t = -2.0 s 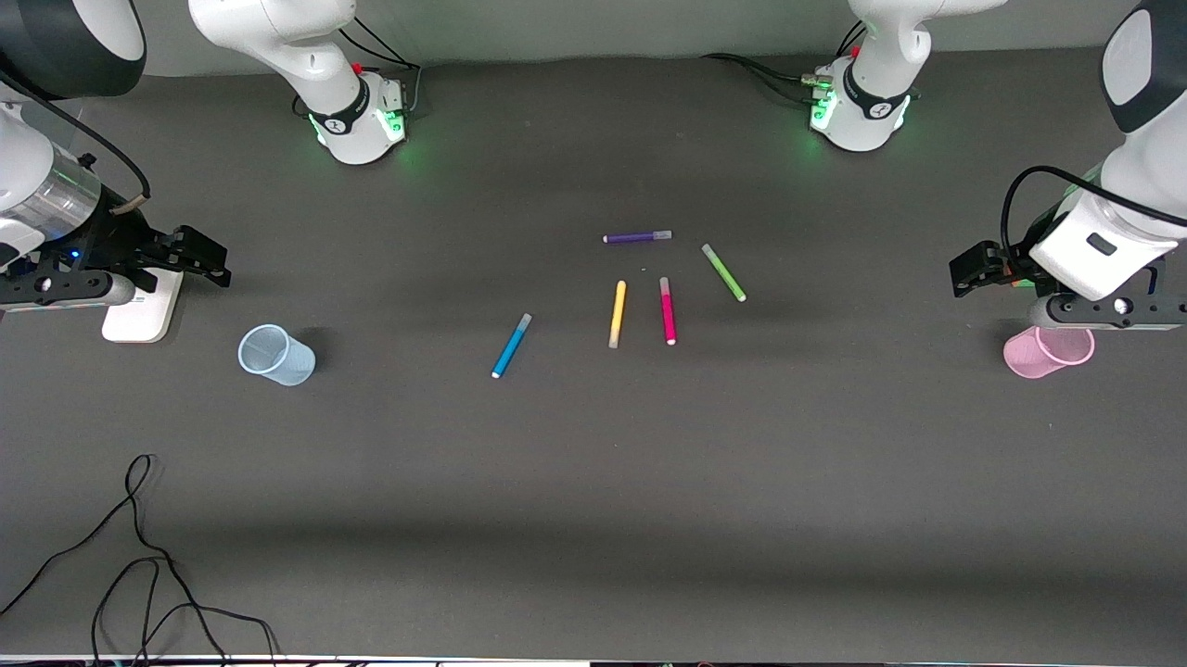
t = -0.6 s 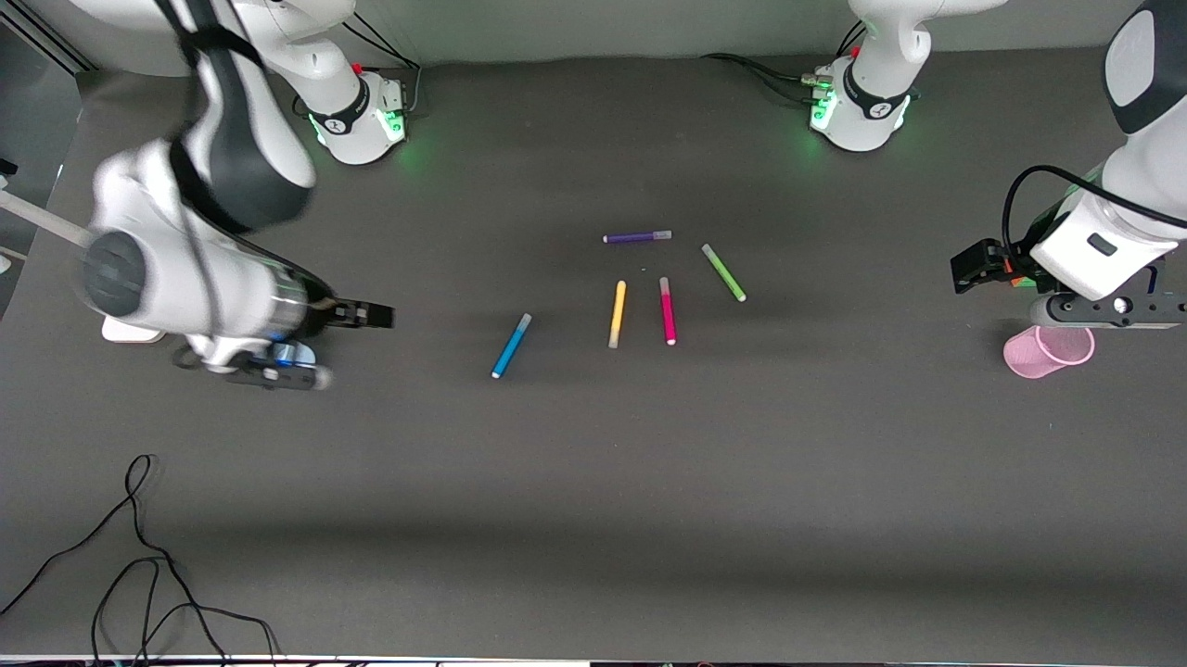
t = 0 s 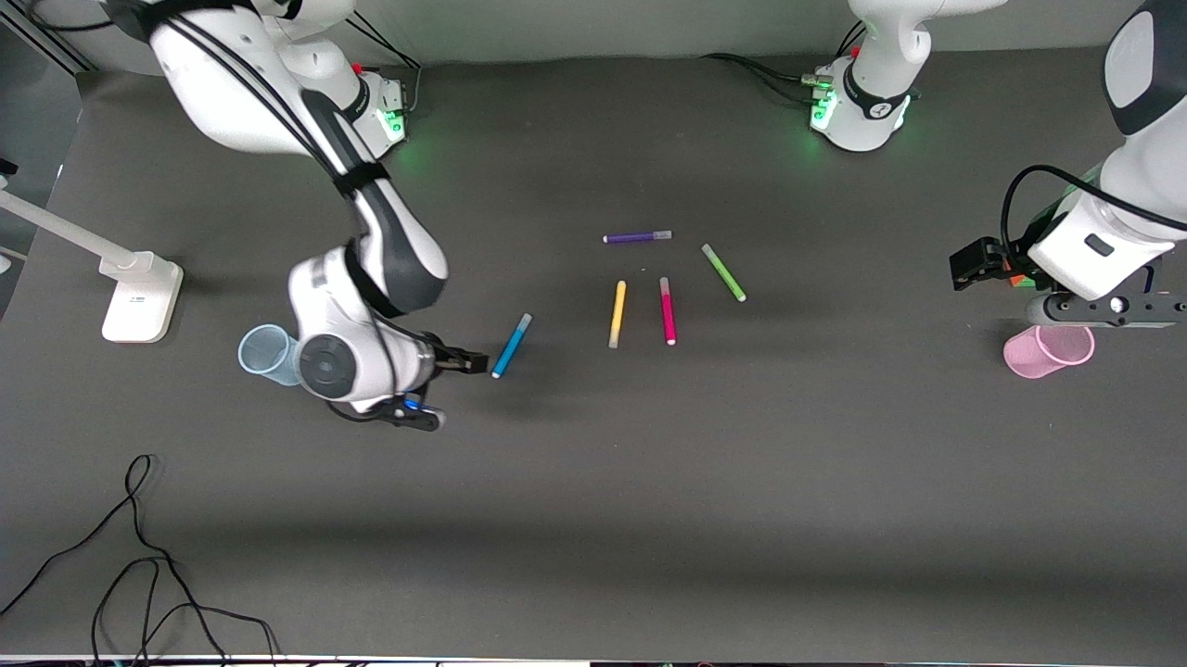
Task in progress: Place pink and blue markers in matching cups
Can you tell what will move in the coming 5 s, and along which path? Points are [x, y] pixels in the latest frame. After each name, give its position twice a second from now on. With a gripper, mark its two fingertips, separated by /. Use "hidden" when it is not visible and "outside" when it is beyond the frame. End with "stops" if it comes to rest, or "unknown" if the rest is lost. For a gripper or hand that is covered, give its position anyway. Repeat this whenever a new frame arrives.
blue marker: [512, 346] [512, 346] [512, 346] [497, 340] [398, 331] [288, 334] [217, 343] [241, 360] [264, 357] [272, 347] [273, 345]
robot's left gripper: [959, 283]/[1034, 283] [959, 283]/[1034, 283] [916, 288]/[988, 292] [789, 302]/[851, 304] [701, 313]/[754, 316] [652, 317]/[699, 318] [644, 318]/[683, 321] [658, 321]/[667, 322] [647, 319]/[684, 322] [654, 322]/[677, 323] [662, 323]/[671, 323]
robot's right gripper: [428, 347]/[477, 357] [477, 358]/[519, 373] [494, 367]/[507, 372] [482, 363]/[491, 366] [377, 365]/[387, 367] [249, 359]/[260, 359] [195, 367]/[207, 366] [223, 379]/[234, 378] [216, 381]/[241, 378] [194, 376]/[253, 369] [178, 350]/[238, 342]

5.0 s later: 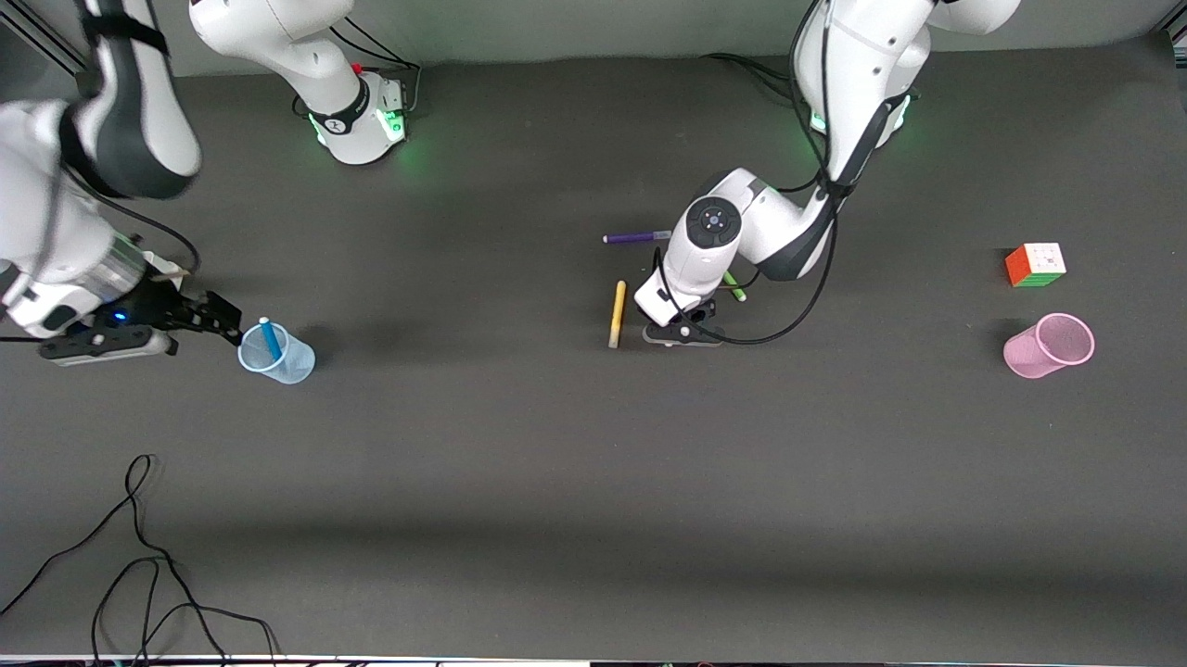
pink marker: hidden hidden [944, 302] [1021, 306] [1070, 319] [1069, 330] [1059, 332] [1055, 335] stops
robot's left gripper: [662, 323]/[671, 323] [755, 298]/[766, 299] [914, 294]/[927, 298] [1015, 301]/[1026, 308] [1061, 315]/[1069, 325] [1057, 329]/[1063, 338] [1044, 324]/[1050, 333] [1033, 319]/[1048, 345] [1064, 314]/[1098, 364] [1091, 286]/[1142, 340] [1021, 263]/[1090, 297]
robot's right gripper: [178, 350]/[238, 342] [152, 307]/[218, 295] [155, 290]/[221, 282] [197, 281]/[267, 275] [182, 286]/[250, 283] [189, 291]/[256, 287] [187, 293]/[255, 290] [184, 291]/[251, 288] [167, 272]/[235, 268] [151, 262]/[221, 258] [146, 256]/[217, 252]

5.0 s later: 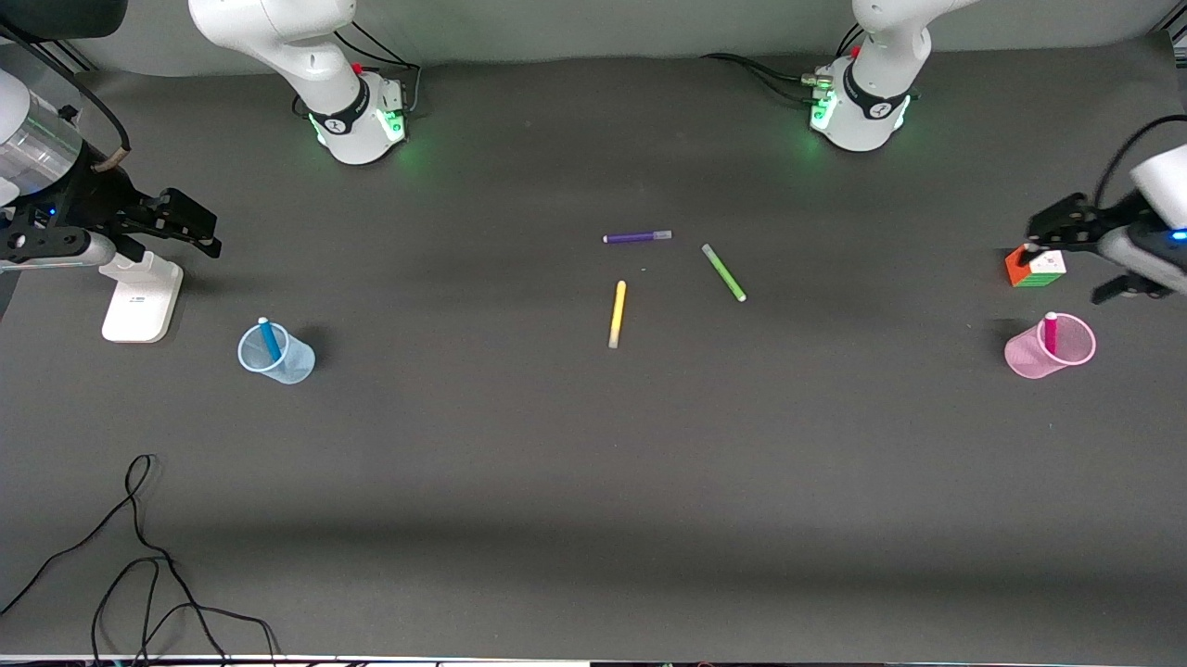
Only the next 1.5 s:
robot's left gripper: [1021, 263]/[1090, 297] [946, 270]/[1020, 283] [955, 280]/[1032, 292] [938, 280]/[1015, 294]

